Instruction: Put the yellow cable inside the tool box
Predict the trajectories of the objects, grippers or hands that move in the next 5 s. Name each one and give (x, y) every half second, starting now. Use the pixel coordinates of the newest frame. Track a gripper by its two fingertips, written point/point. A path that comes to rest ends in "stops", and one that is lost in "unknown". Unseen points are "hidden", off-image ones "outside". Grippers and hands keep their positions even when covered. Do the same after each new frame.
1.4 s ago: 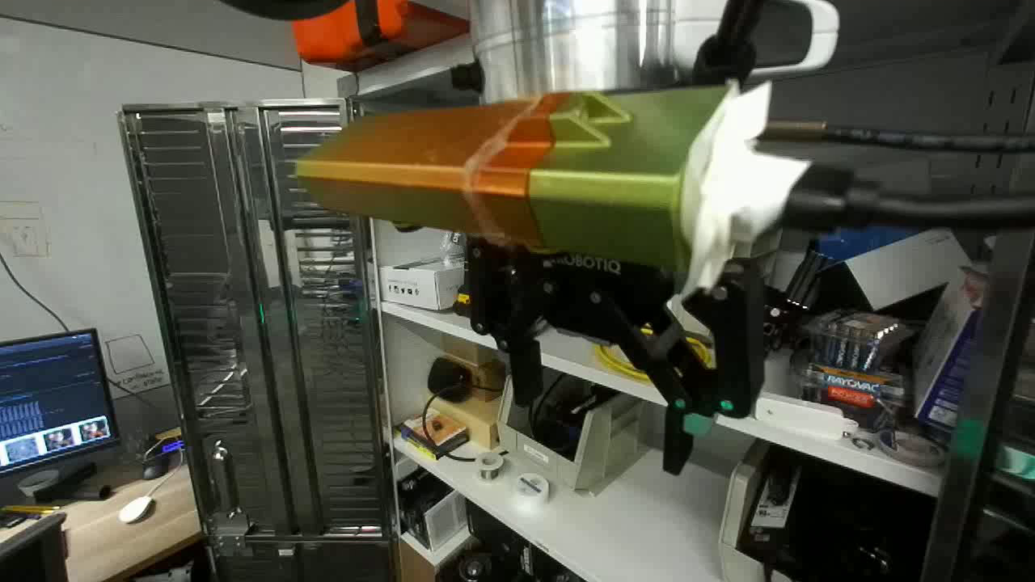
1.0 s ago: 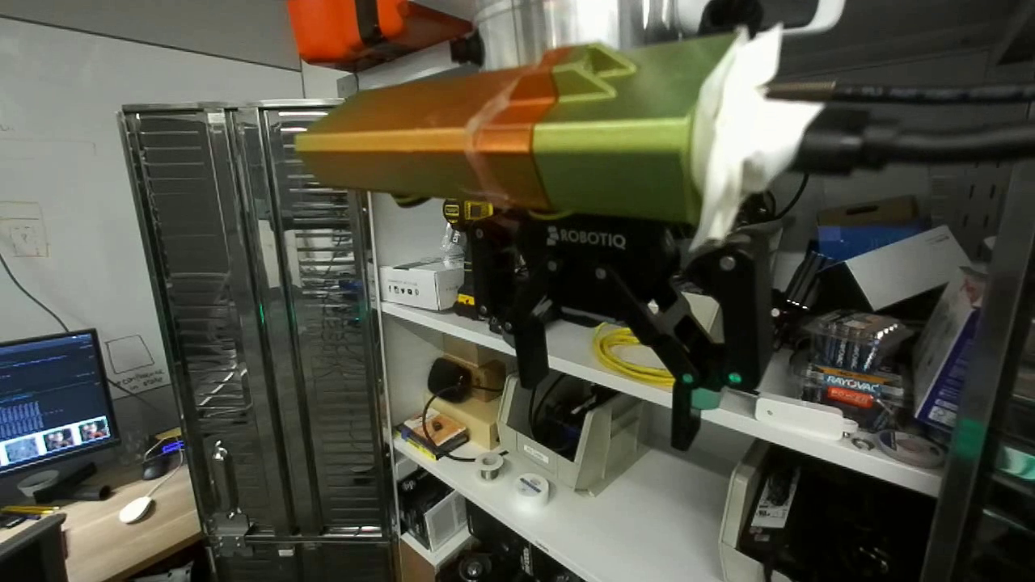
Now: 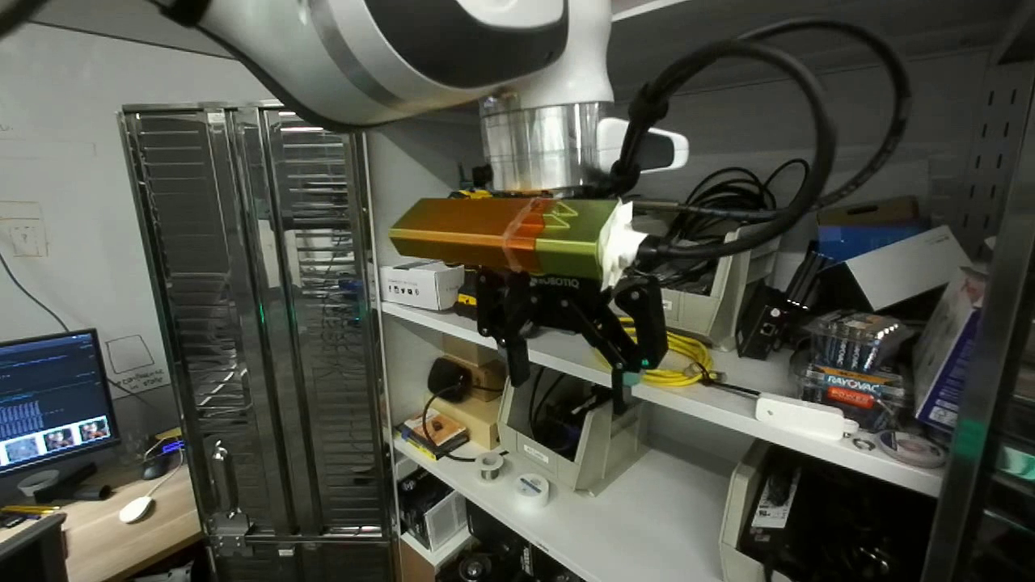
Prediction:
coiled yellow cable: (653, 352) (653, 352) (653, 352) (653, 352) (653, 352) (635, 351) (629, 321) (625, 288) (630, 263) (653, 243) (664, 234)
gripper: (620, 411)/(525, 386) (655, 360)/(586, 340) (693, 366)/(637, 340) (693, 376)/(642, 349) (692, 386)/(645, 363) (678, 383)/(660, 375) (687, 380)/(674, 376) (689, 294)/(677, 291) (691, 259)/(680, 256) (683, 228)/(673, 225) (724, 189)/(713, 187)

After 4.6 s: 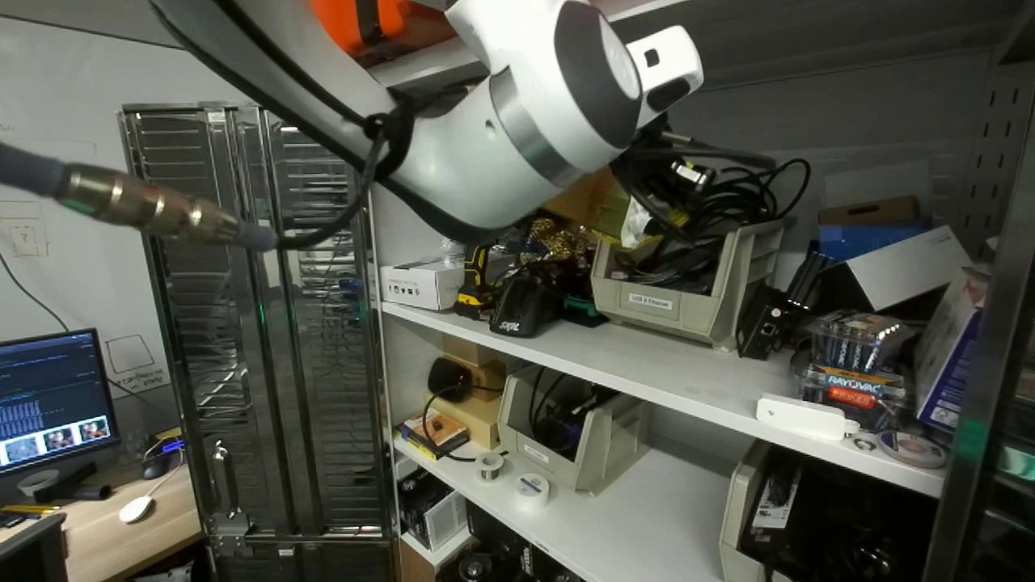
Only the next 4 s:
gripper: (697, 212)/(687, 209) (715, 200)/(705, 199) (694, 233)/(685, 232) (704, 237)/(695, 238) (721, 244)/(707, 246) (721, 226)/(680, 231) (702, 207)/(655, 208) (651, 274)/(601, 263) (632, 295)/(568, 293)

